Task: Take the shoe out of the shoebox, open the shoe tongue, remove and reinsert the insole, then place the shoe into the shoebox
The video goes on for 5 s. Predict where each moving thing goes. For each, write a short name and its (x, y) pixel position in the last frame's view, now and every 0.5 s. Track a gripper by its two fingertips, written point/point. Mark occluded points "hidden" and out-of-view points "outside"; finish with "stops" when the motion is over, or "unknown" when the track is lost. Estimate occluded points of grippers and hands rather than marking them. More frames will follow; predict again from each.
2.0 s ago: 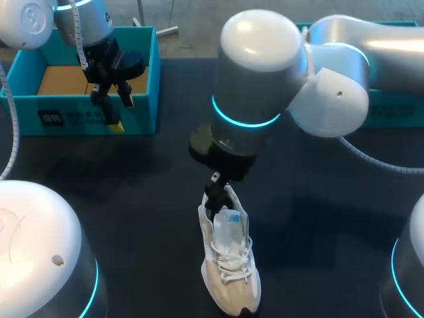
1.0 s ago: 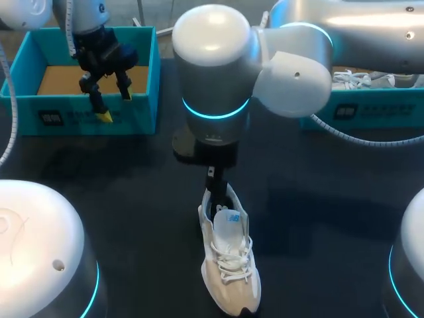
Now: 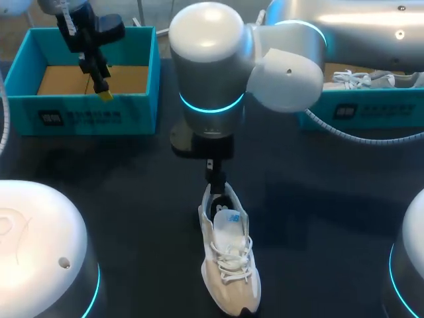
beige sneaker with white laces: (230, 250) (230, 250) (230, 250) (230, 250) (225, 246) (220, 241) (226, 233) (227, 233) (233, 228) (241, 216) (252, 199)
robot's left gripper: (106, 78)/(109, 98) (85, 73)/(99, 87) (67, 69)/(89, 79) (56, 71)/(80, 80) (49, 73)/(75, 79) (45, 76)/(73, 81) (38, 69)/(68, 75) (39, 69)/(68, 75) (35, 70)/(64, 75) stops
robot's right gripper: (220, 192)/(222, 158) (219, 195)/(219, 163) (220, 198)/(220, 167) (220, 203)/(220, 173) (219, 201)/(219, 178) (219, 192)/(219, 188) (227, 178)/(227, 174) (228, 178)/(229, 174) (234, 172)/(234, 167) (242, 160)/(242, 155) (257, 136)/(256, 132)

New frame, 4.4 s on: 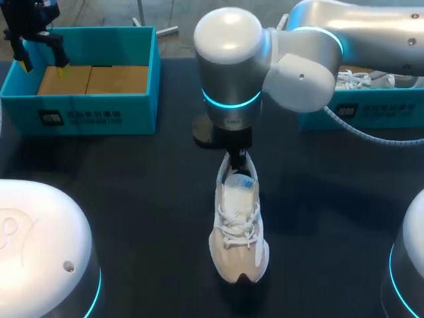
beige sneaker with white laces: (238, 220) (250, 202) (261, 184) (279, 160) (308, 128) (332, 103) (352, 84) (373, 65) (381, 53) (388, 40) (385, 31)
robot's right gripper: (239, 163)/(239, 159) (253, 142)/(253, 138) (265, 124)/(264, 120) (274, 115)/(274, 111) (301, 83)/(300, 79) (309, 68)/(308, 64) (325, 50)/(324, 47) (352, 25)/(351, 21) (351, 21)/(350, 18) (369, 5)/(368, 1) outside

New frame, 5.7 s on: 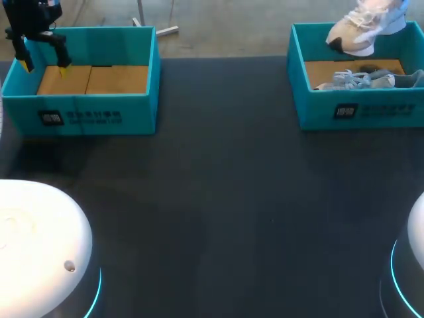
beige sneaker with white laces: (370, 20) (372, 18) (368, 8) (367, 20) (365, 31) (365, 36) (364, 44) (360, 51) (356, 58) (355, 60) (354, 62)
robot's right gripper: outside (417, 7)/(421, 5) (421, 9)/outside (420, 19)/outside (414, 34)/(418, 34) (411, 40)/(415, 40) (410, 49)/(414, 48) (405, 56)/(409, 56) (400, 62)/(404, 62) (398, 65)/(402, 64) (392, 68)/(402, 66)

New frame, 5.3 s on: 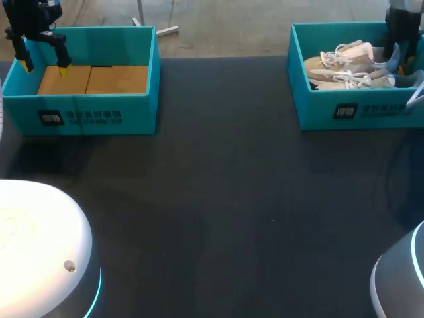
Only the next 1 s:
robot's right gripper: (391, 66)/(405, 63) (380, 49)/(409, 46) (373, 37)/(402, 36)

